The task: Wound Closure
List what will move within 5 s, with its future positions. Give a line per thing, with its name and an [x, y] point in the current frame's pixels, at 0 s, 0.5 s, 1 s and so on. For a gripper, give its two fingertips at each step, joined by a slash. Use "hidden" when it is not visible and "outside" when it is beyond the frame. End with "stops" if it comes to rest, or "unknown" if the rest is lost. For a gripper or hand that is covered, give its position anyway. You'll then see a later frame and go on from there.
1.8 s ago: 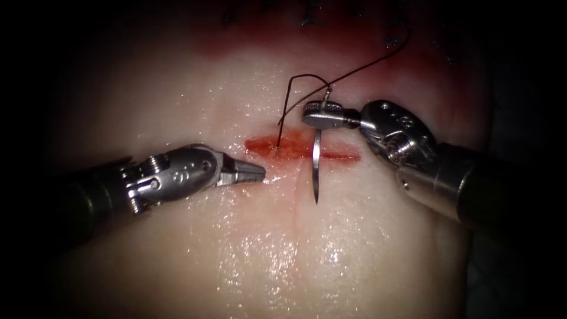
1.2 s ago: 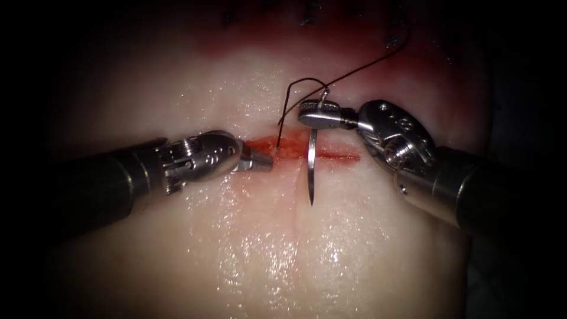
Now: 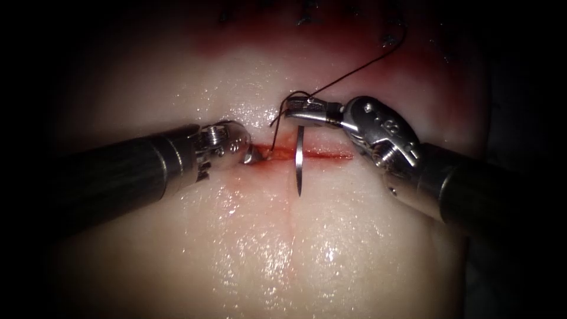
curved suture needle: [300, 144] [282, 126] [276, 127] [271, 140] [273, 148] [274, 146] [271, 142] [269, 140] [269, 140] [268, 141] [267, 146]
black suture thread: [324, 88] [324, 86] [322, 87] [320, 91] [321, 93] [321, 93] [321, 92] [321, 92] [319, 92] [317, 93] [314, 94]
left gripper: [264, 153]/[261, 160] [262, 152]/[256, 164] [262, 149]/[256, 168] [263, 146]/[258, 170] [254, 142]/[252, 173] [256, 152]/[260, 191] [276, 185]/[278, 222] [268, 203]/[270, 240] [270, 202]/[271, 239] [270, 202]/[271, 239] [265, 202]/[265, 239]
right gripper: [287, 101]/[285, 114] [274, 82]/[271, 96] [269, 86]/[266, 99] [264, 100]/[260, 115] [265, 111]/[260, 125] [267, 110]/[262, 123] [267, 103]/[262, 115] [268, 96]/[263, 109] [266, 93]/[262, 106] [263, 93]/[260, 105] [259, 99]/[257, 111]

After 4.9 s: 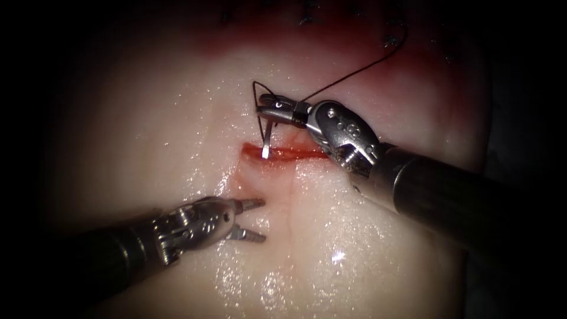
curved suture needle: [267, 145] [267, 148] [265, 155] [262, 162] [262, 167] [261, 171] [259, 181] [256, 191] [263, 173] [270, 157] [271, 153]
black suture thread: [315, 94] [313, 95] [314, 96] [311, 100] [311, 102] [311, 104] [312, 103] [312, 101] [309, 101] [305, 102] [302, 103]
left gripper: [265, 202]/[265, 239] [263, 203]/[263, 240] [264, 205]/[265, 240] [260, 207]/[265, 242] [256, 210]/[265, 244] [253, 213]/[263, 246] [251, 212]/[260, 245] [253, 207]/[259, 241] [248, 209]/[250, 247] [257, 199]/[253, 238] [274, 180]/[266, 219]
right gripper: [260, 98]/[257, 111] [258, 100]/[256, 113] [254, 108]/[252, 120] [248, 119]/[246, 130] [248, 126]/[245, 137] [247, 134]/[244, 144] [243, 150]/[241, 159] [240, 167]/[236, 178] [252, 151]/[245, 169] [278, 135]/[272, 154] [304, 126]/[300, 145]

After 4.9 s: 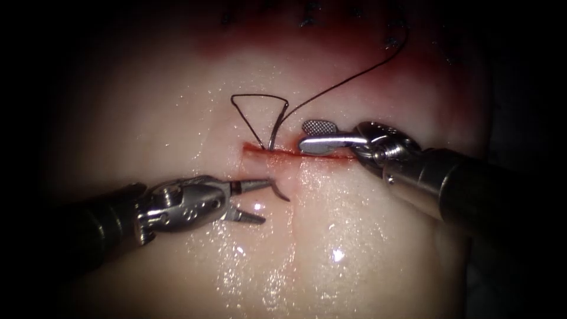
curved suture needle: [271, 153] [270, 152] [270, 152] [265, 157] [268, 174] [270, 191] [269, 213] [277, 203] [234, 186] [198, 170] [189, 160]
black suture thread: [303, 103] [299, 105] [299, 105] [299, 109] [310, 102] [321, 95] [323, 92] [327, 90] [317, 97] [307, 103] [303, 106]
left gripper: [274, 182]/[265, 221] [273, 175]/[268, 213] [286, 170]/[282, 208] [291, 183]/[290, 195] [293, 194]/[293, 206] [296, 205]/[296, 218] [289, 225]/[289, 236] [293, 229]/[291, 245] [245, 229]/[243, 247] [206, 227]/[204, 247] [200, 219]/[199, 239]
right gripper: [302, 126]/[299, 145] [310, 126]/[306, 144] [315, 124]/[310, 144] [330, 113]/[327, 136] [328, 114]/[326, 144] [326, 115]/[324, 153] [326, 117]/[324, 154] [324, 127]/[322, 164] [308, 139]/[304, 179] [292, 150]/[286, 190] [275, 156]/[270, 184]

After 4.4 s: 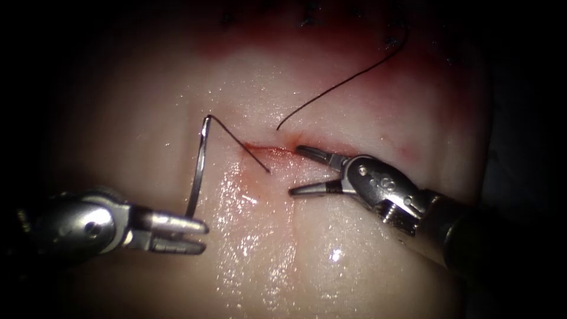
curved suture needle: [199, 172] [191, 162] [183, 152] [182, 156] [181, 159] [197, 209] [184, 232] [148, 221] [124, 177] [134, 174] [134, 178]
black suture thread: [308, 103] [304, 105] [299, 108] [299, 108] [299, 108] [279, 157] [270, 185] [267, 196] [259, 200] [258, 197] [261, 196]
left gripper: [207, 229]/[205, 248] [202, 220]/[200, 240] [196, 212]/[195, 232] [195, 216]/[194, 236] [194, 218]/[193, 238] [210, 267]/[210, 284] [198, 288]/[198, 305] [163, 277]/[165, 294] [140, 231]/[143, 248] [150, 228]/[153, 244] [151, 233]/[153, 250]
right gripper: [295, 149]/[289, 191] [278, 155]/[273, 185] [261, 160]/[257, 179] [261, 154]/[255, 180] [261, 167]/[260, 174] [253, 241]/[252, 248] [246, 268]/[243, 294] [250, 247]/[242, 296] [274, 180]/[265, 228] [266, 175]/[262, 204] [259, 206]/[259, 212]

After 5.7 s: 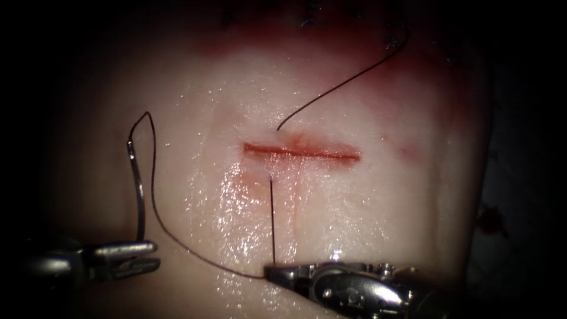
curved suture needle: [139, 194] [144, 222] [134, 204] [134, 180] stops
black suture thread: [272, 204] [266, 223] [263, 217] [259, 219] [256, 216] [265, 216] [272, 214] [270, 210] stops
left gripper: [157, 246]/[159, 263] [161, 274]/[164, 290] [151, 255]/[155, 271] [151, 228]/[155, 244] stops
right gripper: [265, 269]/[264, 276] outside [272, 253]/[266, 298] [281, 176]/[276, 219] [264, 183]/[262, 206] [264, 247]/[263, 254] [263, 294]/[263, 308] [262, 291]/[262, 317] [269, 221]/[268, 258] [266, 182]/[266, 209] [259, 210]/[259, 217]

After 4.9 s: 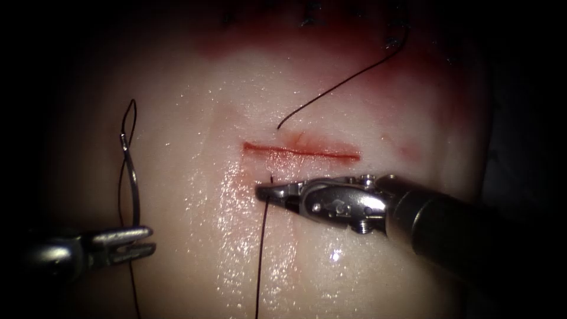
right gripper: [256, 189]/[256, 195] outside outside outside [267, 168]/[268, 209] outside outside outside [252, 316]/[253, 318] [269, 219]/[271, 260] [264, 167]/[268, 207]

